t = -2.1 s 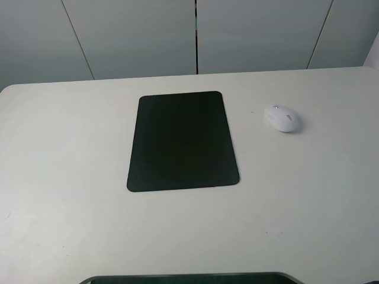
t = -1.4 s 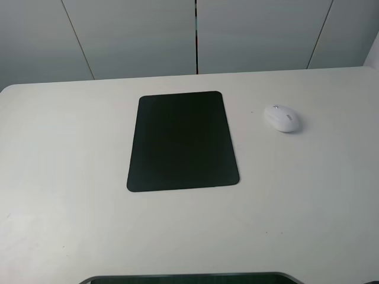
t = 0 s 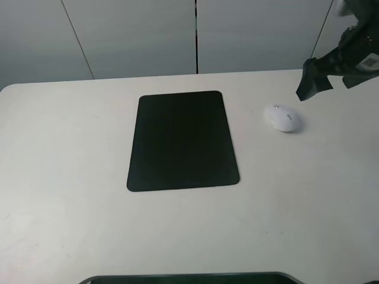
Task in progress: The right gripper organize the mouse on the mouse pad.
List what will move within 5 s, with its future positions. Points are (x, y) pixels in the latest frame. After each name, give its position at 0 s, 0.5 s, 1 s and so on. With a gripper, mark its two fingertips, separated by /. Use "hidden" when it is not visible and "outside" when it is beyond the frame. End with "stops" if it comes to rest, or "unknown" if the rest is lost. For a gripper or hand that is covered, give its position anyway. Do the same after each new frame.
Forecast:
white computer mouse: (282, 118) (282, 118) (282, 118) (282, 118) (282, 118) (282, 118) (279, 119) (280, 116) (265, 113) (226, 116) (200, 126)
right gripper: (301, 100)/(348, 88) (282, 109)/(322, 98) (267, 115)/(301, 105) (263, 115)/(296, 105) (263, 125)/(294, 115) (264, 128)/(294, 117) (269, 127)/(292, 118) (269, 125)/(293, 116) (253, 122)/(279, 115) (212, 124)/(240, 120) (186, 133)/(214, 130)

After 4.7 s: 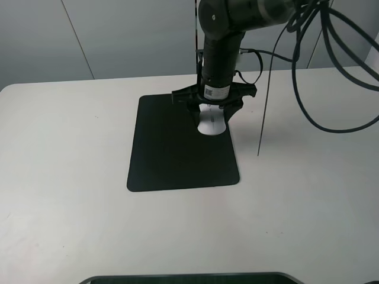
white computer mouse: (211, 118) (193, 130) (179, 139) stops
right gripper: (197, 125)/(226, 122) (179, 137)/(207, 134) (164, 146)/(194, 143) (161, 148)/(197, 143) (171, 145)/(213, 140) (220, 126)/(267, 126) (269, 107)/(322, 111) outside outside outside outside

